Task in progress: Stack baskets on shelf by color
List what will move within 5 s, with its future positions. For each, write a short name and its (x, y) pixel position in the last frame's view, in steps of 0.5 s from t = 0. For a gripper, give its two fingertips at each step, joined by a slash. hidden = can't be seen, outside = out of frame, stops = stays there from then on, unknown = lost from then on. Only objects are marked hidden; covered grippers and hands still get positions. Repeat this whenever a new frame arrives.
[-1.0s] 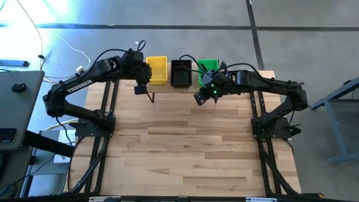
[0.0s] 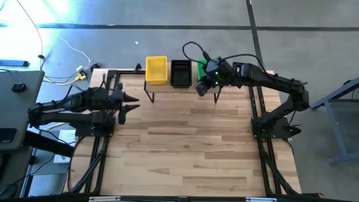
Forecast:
robot's left gripper: (140, 100)/(141, 105) (135, 104)/(136, 108) (141, 110)/(141, 113) stops
robot's right gripper: (197, 82)/(200, 79) (196, 77)/(199, 75) (220, 68)/(223, 65) (224, 92)/(226, 89) (226, 107)/(227, 103) (230, 113)/(230, 110) (226, 118)/(225, 115) stops

